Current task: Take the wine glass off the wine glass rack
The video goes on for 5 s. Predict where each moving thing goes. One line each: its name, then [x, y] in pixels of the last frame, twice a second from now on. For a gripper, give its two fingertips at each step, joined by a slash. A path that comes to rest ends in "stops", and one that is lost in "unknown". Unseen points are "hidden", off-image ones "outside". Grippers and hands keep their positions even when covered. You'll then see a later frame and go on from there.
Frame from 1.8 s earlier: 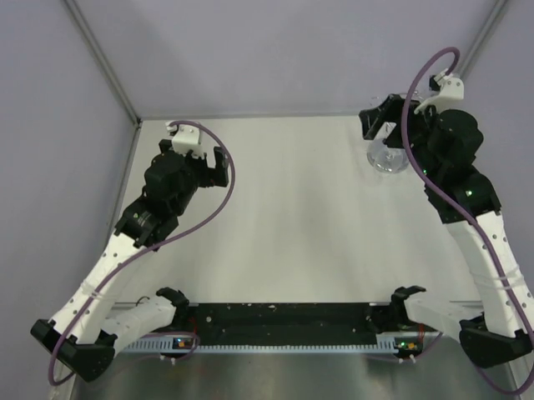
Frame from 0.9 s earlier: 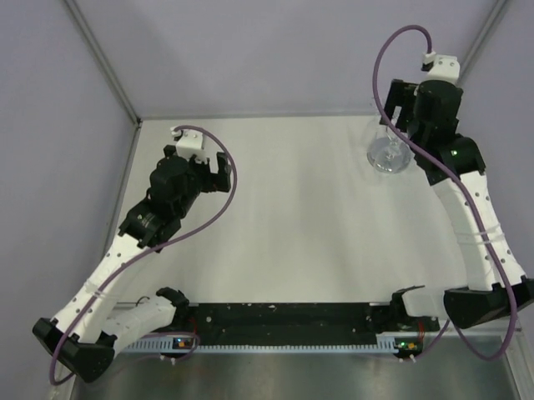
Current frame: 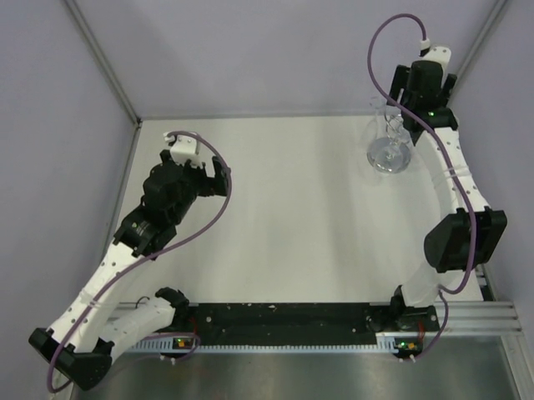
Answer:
chrome wine glass rack: [403, 130] [403, 130] [403, 130] [403, 130] [403, 130] [401, 130] [398, 132] [386, 136] [365, 143] [336, 152] [321, 165]
clear wine glass: [433, 134] [433, 134] [433, 134] [433, 134] [433, 134] [432, 134] [429, 135] [417, 139] [397, 146] [368, 154] [355, 165]
clear wine glass: [387, 142] [387, 142] [387, 142] [387, 142] [387, 142] [386, 143] [383, 145] [374, 151] [356, 161] [329, 175] [316, 191]
robot's right gripper: [402, 94]/[433, 100] [403, 96]/[431, 101] [408, 95]/[424, 99] [405, 97]/[416, 100] [411, 100]/[413, 101] [413, 101]/[414, 101] [408, 101]/[409, 102] [395, 107]/[396, 107] [368, 114]/[369, 114] [337, 127]/[338, 127] [320, 140]/[320, 140]

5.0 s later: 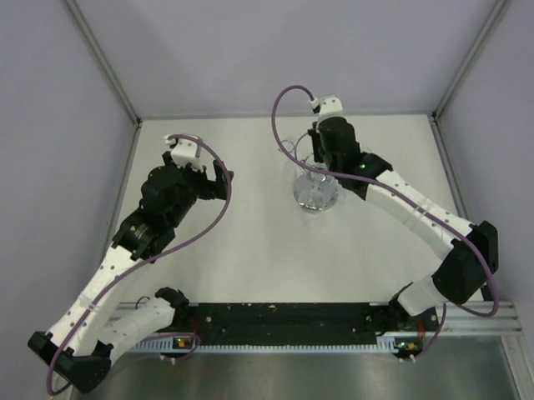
chrome wine glass rack: [320, 166] [309, 178] [306, 184] [303, 191] stops
clear wine glass: [354, 166] [344, 176] [342, 181] [339, 187] stops
clear wine glass: [315, 192] [308, 205] [306, 212] [304, 220] stops
robot's left gripper: [200, 167]/[231, 172] [199, 167]/[230, 172] [199, 167]/[230, 172] [199, 167]/[230, 172] [199, 167]/[230, 172] [200, 167]/[231, 172] [205, 168]/[235, 174] [210, 173]/[240, 178] [210, 177]/[240, 183] stops
robot's right gripper: [319, 141]/[320, 140] [307, 154]/[308, 154] [304, 158]/[305, 157] [299, 169]/[300, 168] [300, 169]/[304, 168] [302, 159]/[320, 154] [351, 152]/[374, 150] [370, 163]/[389, 174] [355, 166]/[365, 177] [353, 169]/[359, 177] [352, 173]/[356, 179]

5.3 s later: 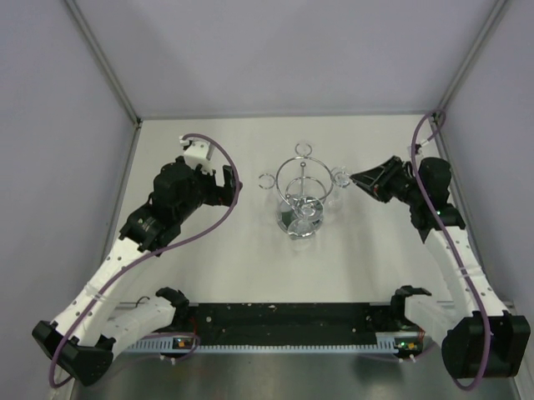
clear wine glass: [338, 189] [341, 190] [346, 193] [355, 194] [365, 193] [371, 173] [356, 150] [326, 149] [292, 159] [277, 166] [269, 163]
robot's left gripper: [211, 177]/[240, 184] [211, 177]/[240, 184] [211, 177]/[240, 184] [211, 178]/[240, 184] [211, 178]/[241, 185] [218, 177]/[247, 184] [236, 169]/[259, 174] [263, 172]/[276, 169] [272, 177]/[278, 167] [274, 175]/[279, 165] [276, 179]/[279, 170]
robot's right gripper: [352, 176]/[354, 179] [352, 175]/[353, 176] [356, 177]/[356, 178] [363, 178]/[363, 178] [369, 177]/[370, 177] [379, 162]/[379, 162] [365, 137]/[365, 137] [325, 167]/[325, 166] [300, 181]/[300, 180] [280, 191]/[280, 190] [270, 192]/[270, 191]

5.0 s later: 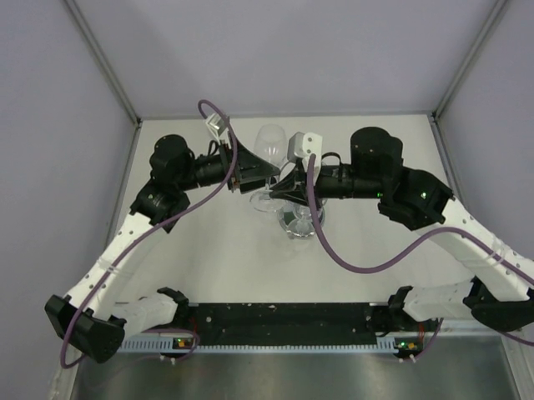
clear wine glass: [270, 163] [270, 157] [271, 164] [269, 186] [268, 209] [268, 220] [268, 226] [274, 224] [311, 219] [359, 179] [364, 147]
robot's left gripper: [276, 179]/[279, 170] [278, 178]/[279, 175] [280, 179]/[281, 178] [279, 193]/[279, 192] [264, 230]/[264, 232] [262, 246]/[261, 248] [262, 249]/[261, 251] [265, 243]/[265, 245] [272, 220]/[271, 236] [272, 208]/[276, 221] [268, 208]/[275, 220]
robot's right gripper: [270, 192]/[270, 191] [269, 191]/[269, 190] [271, 197]/[271, 196] [294, 200]/[305, 175] [308, 178]/[324, 157] [291, 193]/[301, 175] [280, 212]/[283, 205] [284, 221]/[284, 220] [308, 220]/[308, 219] [365, 184]/[366, 183] [361, 115]/[362, 115]

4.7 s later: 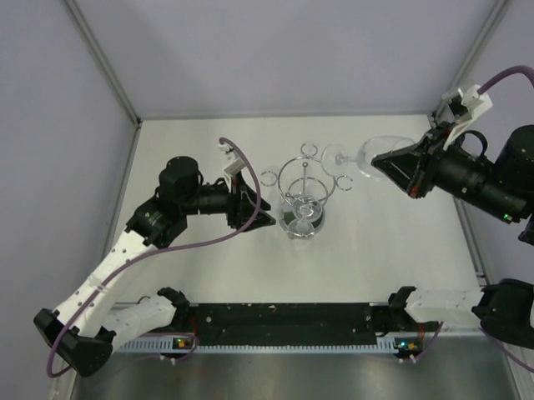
clear wine glass: [373, 157] [359, 142] [346, 128] [339, 138] stops
robot's right gripper: [373, 157]/[374, 156] [354, 104]/[356, 104] [341, 108]/[342, 108] [333, 120]/[335, 121] [333, 121]/[334, 121] [334, 121]/[335, 122] [332, 122]/[335, 123] [327, 119]/[339, 121] [331, 106]/[346, 107] [323, 129]/[339, 131] [313, 140]/[327, 143]

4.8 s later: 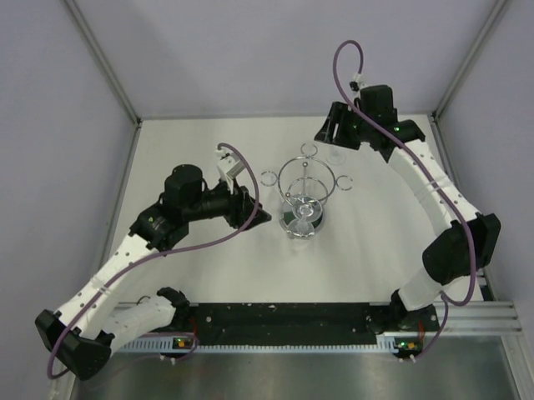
robot's right gripper: [316, 138]/[331, 142] [310, 144]/[324, 147] [310, 146]/[318, 148] [313, 145]/[317, 146] [314, 143]/[317, 144] [318, 141]/[322, 142] [316, 143]/[320, 145] [313, 144]/[318, 146] [310, 145]/[314, 146] [306, 146]/[310, 148] [303, 147]/[304, 148]

